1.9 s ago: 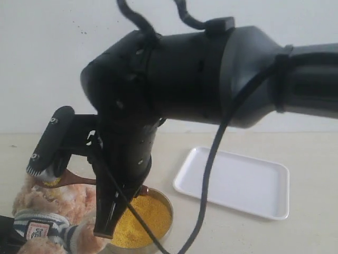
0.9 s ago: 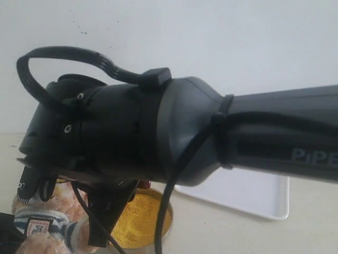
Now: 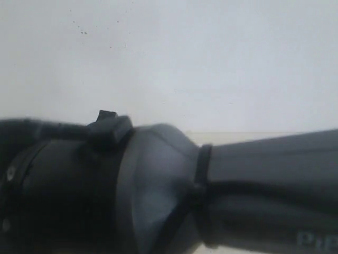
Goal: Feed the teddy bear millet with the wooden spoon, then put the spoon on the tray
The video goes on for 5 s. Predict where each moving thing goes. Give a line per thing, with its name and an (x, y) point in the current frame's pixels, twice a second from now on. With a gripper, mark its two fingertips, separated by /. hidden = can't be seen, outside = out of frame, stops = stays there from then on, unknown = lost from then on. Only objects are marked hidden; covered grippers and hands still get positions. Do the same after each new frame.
wooden spoon: hidden (86, 178) (94, 172) (107, 163) (156, 163) (204, 163) (224, 168) (197, 159) (178, 174) (166, 194) (163, 206)
teddy bear in striped sweater: hidden (55, 214) (55, 213) hidden hidden (57, 204) (57, 201) (51, 186) (41, 169) (33, 156) (32, 154)
robot's left gripper: outside outside outside outside/(60, 253) outside/(61, 251) (51, 253)/(63, 239) (53, 245)/(65, 232) (58, 215)/(67, 200) (28, 206)/(43, 196) (45, 172)/(49, 156) (45, 172)/(49, 155)
robot's right gripper: (109, 187)/(112, 175) (111, 193)/(113, 180) (125, 184)/(127, 172) (132, 164)/(135, 152) (215, 168)/(219, 158) (233, 177)/(239, 169) (245, 189)/(250, 180) (223, 181)/(226, 171) (189, 195)/(190, 185) (188, 205)/(190, 194) (182, 228)/(184, 217)

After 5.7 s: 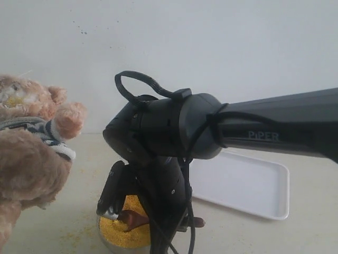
wooden spoon: (160, 221) (159, 216) (158, 210) (162, 204) (158, 196) (160, 190) (167, 167) (136, 159) (84, 169) (78, 175) (83, 182)
teddy bear in striped sweater: (31, 151) (31, 151) (31, 151) (31, 151) (32, 153) (43, 182) (52, 213) (54, 223) stops
robot's left gripper: (45, 172)/(49, 155) (45, 172)/(49, 155) (45, 171)/(49, 155) (45, 171)/(49, 156) (45, 172)/(49, 157) (54, 226)/(60, 209) outside outside stops
robot's right gripper: (182, 229)/(184, 219) (176, 226)/(179, 216) (178, 224)/(181, 214) (182, 217)/(186, 208) (174, 209)/(180, 205) (172, 210)/(178, 205) (184, 179)/(190, 174) (166, 194)/(171, 184) (103, 189)/(107, 177) (114, 183)/(116, 169) (122, 192)/(123, 180)

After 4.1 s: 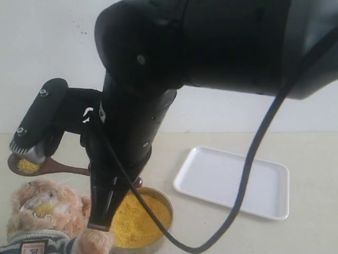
wooden spoon: (74, 170) (79, 177) (84, 183) (86, 181) (84, 180) (77, 182) hidden hidden hidden hidden (167, 143)
teddy bear in striped sweater: (54, 224) (54, 224) (54, 224) (54, 223) (53, 222) (53, 221) (53, 220) (53, 220) hidden hidden (53, 215)
robot's right gripper: (108, 187)/(112, 175) (116, 180)/(117, 167) (118, 194)/(120, 182) (119, 190)/(120, 178) (121, 188)/(122, 175) (111, 186)/(111, 173) (114, 186)/(114, 173) (116, 180)/(117, 168) (98, 177)/(97, 164) (83, 147)/(83, 133) (151, 147)/(153, 135)

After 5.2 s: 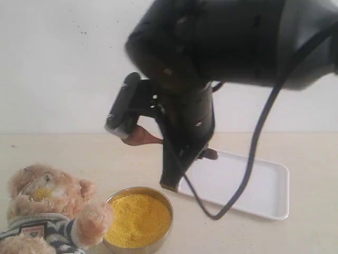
wooden spoon: (167, 143) (182, 156) (171, 173) (175, 174) (180, 171) (181, 171) (181, 171) (177, 173) (170, 175) (171, 175) (178, 172)
teddy bear in striped sweater: (53, 215) (48, 210) (37, 169) (34, 173) (43, 178) (49, 200) (53, 201) stops
robot's left gripper: outside outside/(62, 248) (52, 191)/(56, 173) (33, 182)/(46, 171) (51, 193)/(64, 187) (47, 215)/(67, 209) (35, 211)/(67, 205) outside/(17, 131) outside outside outside
robot's right gripper: (191, 159)/(194, 149) (197, 174)/(203, 168) (187, 190)/(193, 184) (192, 189)/(198, 183) (198, 187)/(204, 181) (198, 187)/(204, 181) (198, 187)/(204, 181) (196, 188)/(202, 182) (184, 192)/(191, 186) (186, 191)/(193, 186) (195, 188)/(201, 182)

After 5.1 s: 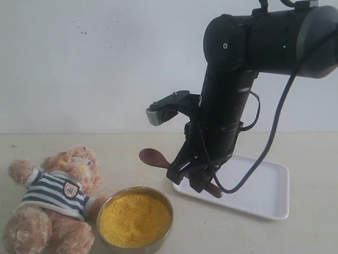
wooden spoon: (180, 172) (186, 169) (186, 169) (201, 161) (234, 142) (236, 160) (229, 176) stops
robot's right gripper: (195, 188)/(201, 182) (201, 185)/(207, 179) (202, 185)/(208, 179) (219, 176)/(224, 169) (243, 135)/(248, 129) (244, 177)/(250, 173) (240, 191)/(245, 187) (239, 194)/(252, 185) (297, 174)/(297, 174) outside outside

